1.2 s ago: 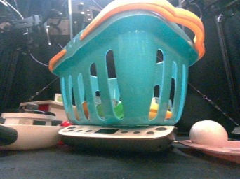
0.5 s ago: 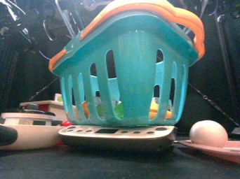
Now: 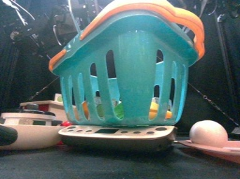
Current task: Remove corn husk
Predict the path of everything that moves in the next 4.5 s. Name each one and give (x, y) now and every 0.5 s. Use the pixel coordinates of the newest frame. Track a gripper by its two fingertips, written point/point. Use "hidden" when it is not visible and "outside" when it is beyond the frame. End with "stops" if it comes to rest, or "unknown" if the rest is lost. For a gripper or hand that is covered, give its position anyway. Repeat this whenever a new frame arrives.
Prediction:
toy corn with green husk: (130, 111) (130, 111) (130, 111) (130, 111) (130, 111) (130, 111) (130, 111) (130, 108) (130, 106) (129, 103)
left gripper: (100, 69)/(113, 64) (99, 69)/(113, 64) (98, 69)/(112, 64) (98, 69)/(112, 64) (99, 69)/(113, 64) (101, 69)/(115, 65) (102, 70)/(116, 65) (106, 71)/(117, 67) (110, 73)/(118, 69) (115, 74)/(119, 72)
right gripper: (138, 62)/(150, 67) (138, 63)/(150, 68) (138, 63)/(150, 68) (137, 63)/(149, 69) (136, 64)/(148, 69) (135, 65)/(147, 70) (134, 66)/(146, 71) (133, 68)/(143, 73) (132, 71)/(139, 75) (130, 73)/(136, 77)

